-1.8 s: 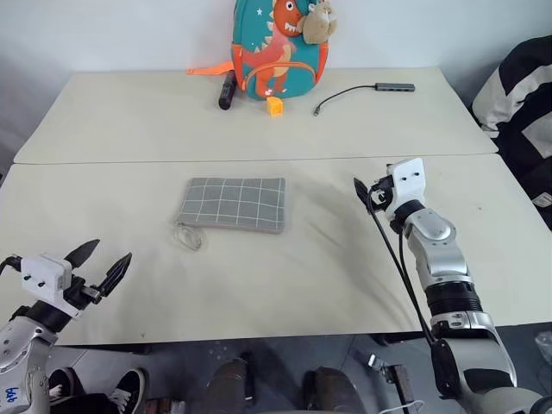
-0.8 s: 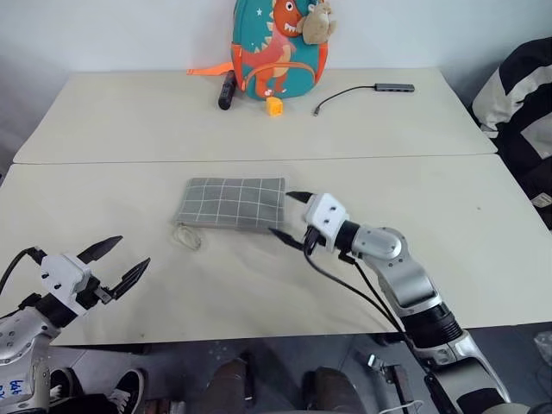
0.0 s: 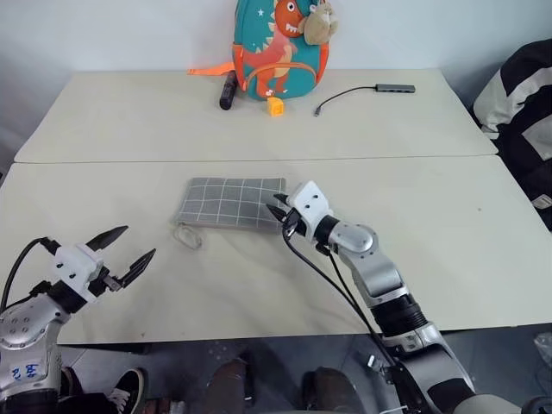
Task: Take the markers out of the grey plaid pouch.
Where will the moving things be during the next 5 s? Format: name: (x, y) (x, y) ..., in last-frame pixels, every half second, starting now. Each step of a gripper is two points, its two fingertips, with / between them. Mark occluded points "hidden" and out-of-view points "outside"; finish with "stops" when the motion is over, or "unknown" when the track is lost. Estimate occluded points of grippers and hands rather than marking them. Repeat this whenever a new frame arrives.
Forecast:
grey plaid pouch: (234, 204) (234, 204) (234, 204) (232, 204) (240, 204) (254, 205) (257, 205) (256, 202) (252, 199) (251, 209) (251, 215)
left gripper: (129, 226)/(155, 248) (155, 200)/(173, 226) (181, 198)/(193, 224) (191, 210)/(195, 218) (195, 211)/(198, 216) (210, 209)/(213, 214) (215, 208)/(218, 213) (213, 203)/(217, 216) (203, 193)/(208, 218) (209, 199)/(213, 223) (212, 209)/(216, 225)
right gripper: (266, 204)/(273, 195) (266, 214)/(269, 209) (270, 213)/(272, 209) (274, 213)/(276, 209) (267, 200)/(279, 180) (266, 220)/(272, 197) (271, 224)/(271, 210) (275, 215)/(273, 207) (277, 204)/(277, 196) (279, 210)/(279, 204) (281, 214)/(282, 208)

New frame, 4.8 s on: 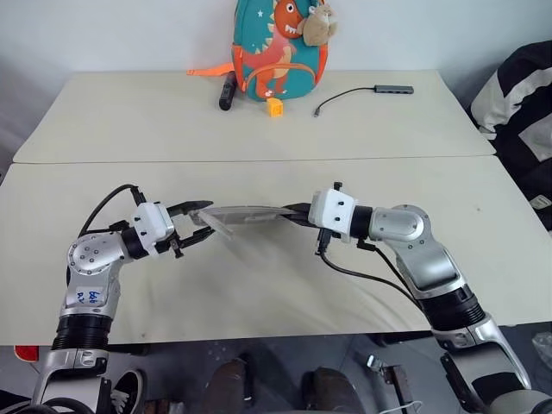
grey plaid pouch: (250, 215) (252, 216) (254, 204) (273, 205) (287, 211) (286, 217) (278, 218) (269, 216) (271, 216) (275, 217) (284, 222)
left gripper: (213, 203)/(216, 227) (211, 217)/(215, 223) (212, 208)/(216, 211) (229, 209)/(232, 213) (243, 214)/(245, 219) (240, 220)/(241, 227) (232, 222)/(234, 229) (226, 219)/(230, 224) (228, 217)/(233, 222) (230, 220)/(235, 227) (242, 226)/(246, 233)
right gripper: (280, 214)/(281, 208) (281, 214)/(284, 208) (283, 216)/(294, 177) (264, 230)/(279, 192) (255, 240)/(262, 221) (278, 233)/(280, 226) (311, 228)/(314, 219) (336, 223)/(341, 210) (329, 215)/(334, 200) (291, 222)/(291, 216) (285, 227)/(286, 219)

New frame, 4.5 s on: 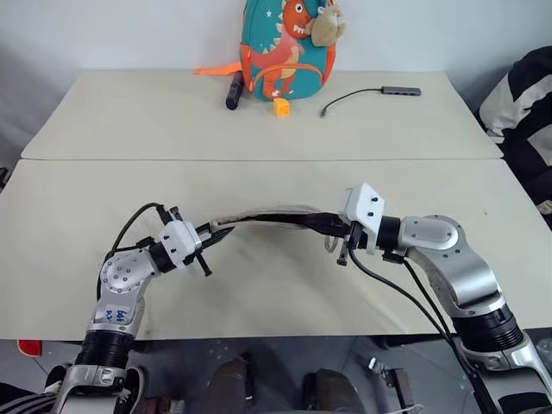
grey plaid pouch: (275, 217) (284, 222) (292, 226) (298, 228) (300, 226) (301, 228) (299, 229) (301, 228) (291, 217) (284, 211) (284, 210)
black marker with red cap: hidden hidden hidden hidden hidden hidden hidden hidden (314, 205) (371, 197) (411, 216)
left gripper: (230, 220)/(235, 227) (242, 226)/(246, 233) (254, 232)/(257, 239) (260, 235)/(263, 243) (259, 235)/(262, 244) (263, 239)/(265, 247) (261, 240)/(264, 249) (259, 236)/(263, 245) (251, 229)/(257, 236) (245, 223)/(250, 229) (242, 223)/(248, 229)
right gripper: (291, 222)/(291, 216) (285, 227)/(286, 219) (279, 233)/(282, 222) (276, 235)/(279, 224) (276, 233)/(279, 225) (268, 240)/(275, 224) (264, 237)/(271, 225) (272, 234)/(275, 228) (292, 208)/(296, 195) (349, 194)/(357, 181) (388, 211)/(397, 203)

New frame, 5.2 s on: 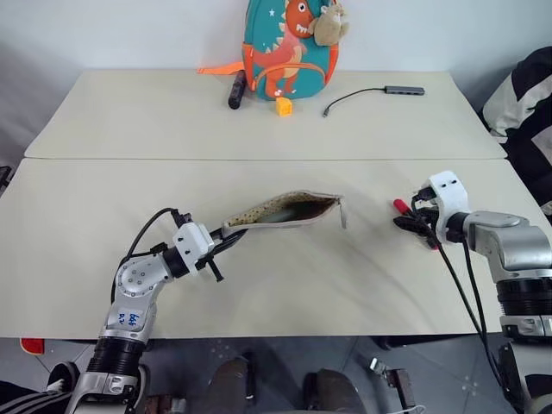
grey plaid pouch: (285, 210) (287, 212) (287, 211) (295, 217) (296, 221) (293, 222) (288, 224) (282, 226) (280, 232) (279, 230) (288, 224)
left gripper: (242, 223)/(248, 229) (245, 224)/(249, 230) (250, 222)/(255, 228) (258, 228)/(262, 237) (262, 231)/(266, 241) (262, 232)/(265, 243) (256, 234)/(259, 245) (246, 237)/(250, 248) (253, 243)/(256, 255) (255, 243)/(259, 253) (250, 233)/(255, 244)
right gripper: (392, 220)/(401, 212) (354, 160)/(373, 130) (306, 207)/(310, 196) (290, 219)/(294, 209) (277, 228)/(283, 214) (269, 229)/(275, 211) (265, 230)/(272, 212) (265, 232)/(271, 216) (251, 235)/(258, 219) (247, 231)/(253, 221) (265, 229)/(268, 223)

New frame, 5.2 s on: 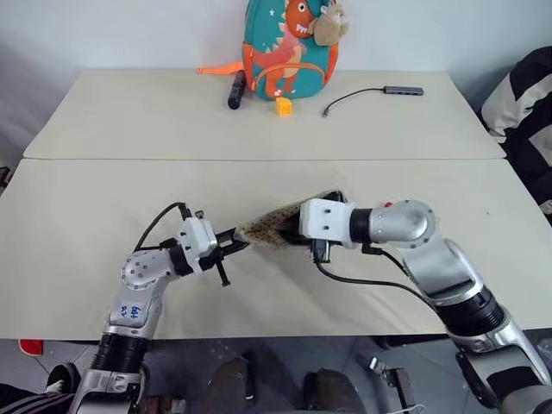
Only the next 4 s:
grey plaid pouch: (292, 222) (285, 216) (280, 217) (262, 203) (264, 204) (228, 212) (173, 196) (165, 206) (169, 210)
green highlighter: hidden (299, 218) (347, 150) (377, 231) (373, 239) (369, 239) stops
left gripper: (247, 229)/(253, 239) (247, 228)/(251, 235) (238, 231)/(241, 237) (225, 223)/(230, 227) (226, 223)/(231, 228) (198, 229)/(203, 232) (155, 212)/(159, 211) (148, 232)/(153, 230) (92, 226)/(122, 243)
right gripper: (276, 229)/(279, 223) (291, 225)/(292, 212) (334, 147)/(342, 135) (365, 225)/(373, 218) (358, 235)/(376, 226) (335, 187)/(359, 166) (325, 200)/(348, 176) (327, 203)/(349, 178) (371, 197)/(397, 175)

